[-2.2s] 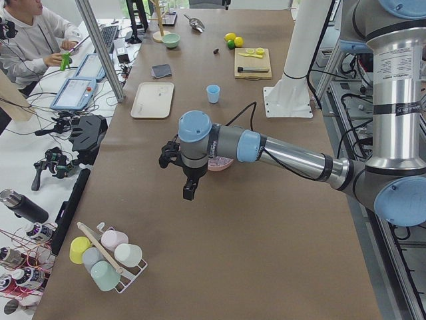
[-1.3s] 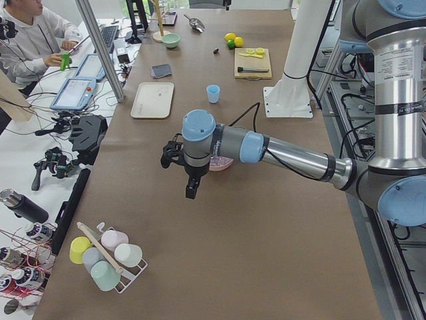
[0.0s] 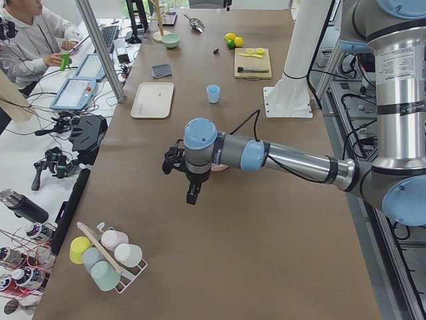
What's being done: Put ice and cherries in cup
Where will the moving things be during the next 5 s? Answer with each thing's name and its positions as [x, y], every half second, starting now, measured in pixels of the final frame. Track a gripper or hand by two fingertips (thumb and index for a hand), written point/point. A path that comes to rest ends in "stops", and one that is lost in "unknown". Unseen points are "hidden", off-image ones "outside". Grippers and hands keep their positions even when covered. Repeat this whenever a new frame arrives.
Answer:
hand on the left: [61, 54]/[65, 57] [61, 54]/[65, 57] [61, 54]/[65, 57] [39, 35]/[42, 33] [16, 16]/[19, 9] [24, 22]/[24, 18] [32, 28]/[29, 27] outside outside outside outside
robot's left gripper: [193, 201]/[200, 180] [195, 193]/[202, 173] [200, 174]/[205, 156] [213, 151]/[215, 136] [221, 149]/[222, 135] [223, 152]/[225, 140] [225, 154]/[228, 142] [225, 156]/[228, 145] stops

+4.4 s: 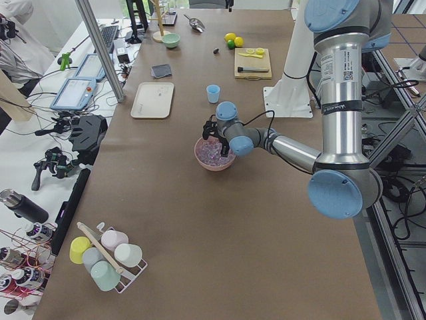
clear ice cube: [223, 155] [222, 152] [222, 149] [221, 146] hidden hidden hidden hidden hidden hidden hidden
hand on the left: outside outside outside [11, 14]/[3, 17] [11, 13]/[3, 13] [10, 11]/[3, 9] [9, 10]/[3, 7] [7, 12]/[2, 10] [7, 11]/[1, 9] [6, 12]/[2, 8] [7, 17]/[3, 13]
robot's left gripper: [226, 156]/[228, 146] [227, 155]/[229, 147] [228, 153]/[229, 149] [223, 139]/[224, 135] [218, 109]/[218, 104] [218, 85]/[218, 81] [218, 84]/[218, 81] [214, 85]/[215, 82] [209, 89]/[210, 81] [203, 110]/[206, 97] [209, 140]/[214, 125]

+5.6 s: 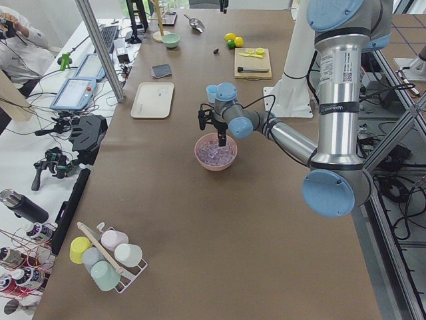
clear ice cube: [219, 151] [219, 151] [219, 151] [219, 150] [220, 144] [220, 139] [220, 119] [219, 89] [217, 85] [216, 87] hidden
hand on the left: [8, 23]/[4, 18] [7, 24]/[3, 20] [7, 26]/[3, 22] [7, 26]/[3, 23] [7, 26]/[3, 22] [7, 27]/[3, 22] [10, 29]/[10, 25] [16, 32]/[22, 30] stops
hand on the right: [10, 18]/[3, 15] [12, 22]/[5, 17] [13, 25]/[6, 20] [13, 25]/[7, 20] [13, 24]/[6, 17] [12, 23]/[6, 15] [14, 22]/[7, 14] [17, 23]/[9, 16] [18, 24]/[10, 16] [17, 25]/[10, 17] [19, 26]/[12, 19]
robot's left gripper: [220, 146]/[219, 131] [220, 151]/[218, 137] [217, 150]/[216, 138] [218, 150]/[217, 139] [218, 147]/[217, 141] [218, 142]/[218, 138] [217, 121]/[217, 117] [217, 87]/[216, 83] [217, 83]/[217, 79] [215, 85]/[215, 80] [211, 89]/[211, 76]

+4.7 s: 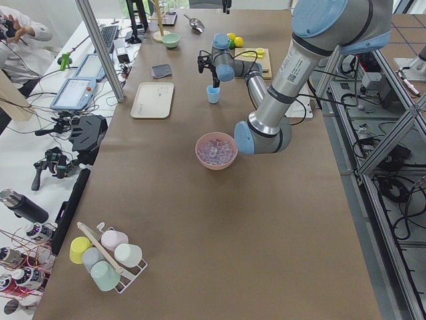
clear ice cube: [206, 149] [206, 149] [206, 149] [206, 149] [206, 149] [206, 149] [206, 149] [206, 149] [207, 146] [208, 141] [207, 120]
hand on the left: [17, 31]/[25, 29] [17, 35]/[23, 34] [16, 38]/[21, 40] [18, 39]/[23, 41] [21, 41]/[26, 44] [24, 45]/[29, 48] [33, 56]/[39, 59] [42, 67]/[47, 69] [40, 70]/[45, 72] [39, 73]/[44, 75] [38, 73]/[44, 75]
hand on the right: [17, 26]/[10, 17] [20, 27]/[14, 21] [23, 28]/[18, 25] [27, 30]/[24, 34] [31, 34]/[29, 40] [35, 39]/[35, 46] [44, 46]/[45, 53] [53, 53]/[53, 59] stops
robot's left gripper: [215, 87]/[214, 78] [205, 97]/[207, 84] [195, 120]/[201, 107] [195, 138]/[203, 125] [200, 147]/[209, 134] [204, 148]/[214, 137] [206, 150]/[214, 140] [207, 150]/[215, 141] [209, 148]/[213, 143] [211, 144]/[214, 140] [207, 128]/[210, 124]

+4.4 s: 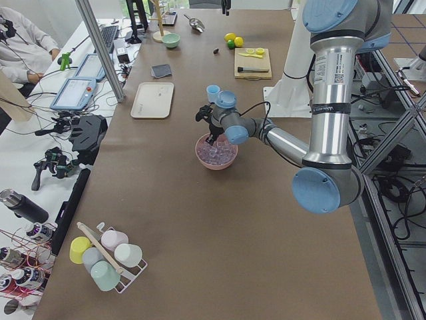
clear ice cube: [208, 143] [208, 122] [208, 105] [211, 97] [214, 90] hidden hidden hidden hidden hidden hidden
hand on the left: [39, 73]/[44, 75] [38, 73]/[44, 75] [38, 71]/[43, 73] [36, 62]/[42, 66] [35, 53]/[41, 59] [29, 42]/[35, 48] [21, 30]/[26, 34] [16, 24]/[22, 28] [14, 22]/[19, 25] stops
hand on the right: [53, 53]/[53, 59] [51, 53]/[52, 60] [50, 53]/[50, 60] [49, 53]/[47, 58] [48, 53]/[44, 57] [37, 43]/[33, 47] [23, 30]/[17, 32] [17, 24]/[11, 25] [15, 22]/[8, 22] [13, 20]/[6, 19] [13, 20]/[5, 19]
robot's left gripper: [210, 145]/[213, 141] [208, 131]/[210, 127] [212, 100]/[214, 96] [218, 88]/[219, 85] [216, 87]/[216, 83] [214, 87]/[217, 76] [215, 85]/[218, 73] [215, 85]/[218, 73] [215, 84]/[218, 72] [216, 84]/[219, 72] [212, 88]/[216, 77]
robot's right gripper: [228, 16]/[224, 14] [227, 16]/[223, 14] [221, 17]/[218, 15] [215, 24]/[213, 21] [214, 32]/[211, 28] [214, 40]/[211, 35] [217, 46]/[214, 42] [218, 48]/[216, 45] [218, 49]/[216, 46] [217, 48]/[217, 48] [213, 49]/[213, 49]

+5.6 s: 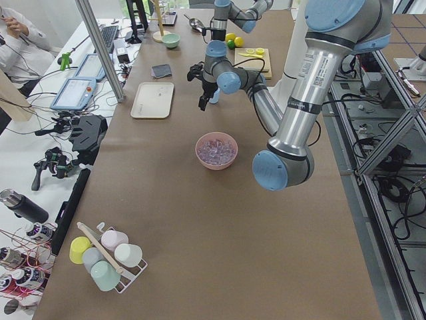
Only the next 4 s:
robot's left gripper: [203, 110]/[211, 98] [199, 123]/[208, 112] [200, 126]/[209, 114] [200, 127]/[209, 114] [201, 126]/[209, 114] [195, 135]/[203, 121] [191, 171]/[200, 155] [198, 210]/[207, 191] [197, 215]/[206, 195]
robot's right gripper: [216, 64]/[216, 64] [220, 73]/[220, 73] [220, 79]/[220, 79] [216, 82]/[216, 82] [212, 83]/[212, 81] [208, 67]/[208, 62] [208, 39]/[206, 34] [216, 18]/[213, 12] [221, 11]/[218, 5]

